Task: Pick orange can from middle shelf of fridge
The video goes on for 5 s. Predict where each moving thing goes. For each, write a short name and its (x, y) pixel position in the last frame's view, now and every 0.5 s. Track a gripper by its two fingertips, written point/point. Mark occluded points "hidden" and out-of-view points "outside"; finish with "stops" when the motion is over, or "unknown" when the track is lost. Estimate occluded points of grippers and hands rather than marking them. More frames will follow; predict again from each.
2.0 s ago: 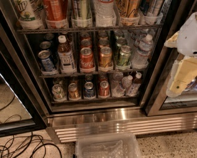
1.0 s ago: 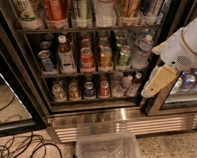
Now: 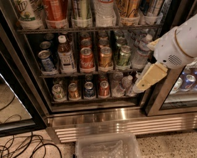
robot gripper: (135, 90)/(147, 46) (117, 95)/(135, 54) (106, 91)/(131, 54) (101, 85)/(130, 52) (99, 84)/(130, 54) (95, 82)/(128, 60) (96, 77)/(132, 57) (95, 75)/(128, 58) (95, 73)/(118, 60) (98, 71)/(114, 63) (99, 69)/(114, 63)

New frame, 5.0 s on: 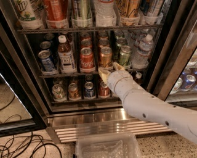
orange can: (106, 58) (106, 58) (106, 58) (106, 58) (106, 58) (106, 58) (105, 57) (105, 55) (107, 55) (109, 55) (108, 56)
robot gripper: (99, 69)/(114, 63) (99, 65)/(114, 59) (97, 60)/(114, 54) (96, 58)/(114, 51) (95, 56)/(114, 49) (96, 55)/(113, 50) (96, 54)/(113, 49) (96, 51)/(113, 46) (98, 52)/(115, 46) (100, 52)/(118, 46) (99, 53)/(117, 47)

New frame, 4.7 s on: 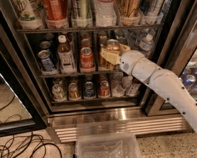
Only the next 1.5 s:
orange can: (111, 54) (107, 58) (103, 63) (100, 69)
robot gripper: (101, 51)/(119, 45) (98, 55)/(116, 48) (94, 60)/(112, 53) (90, 66)/(108, 59)

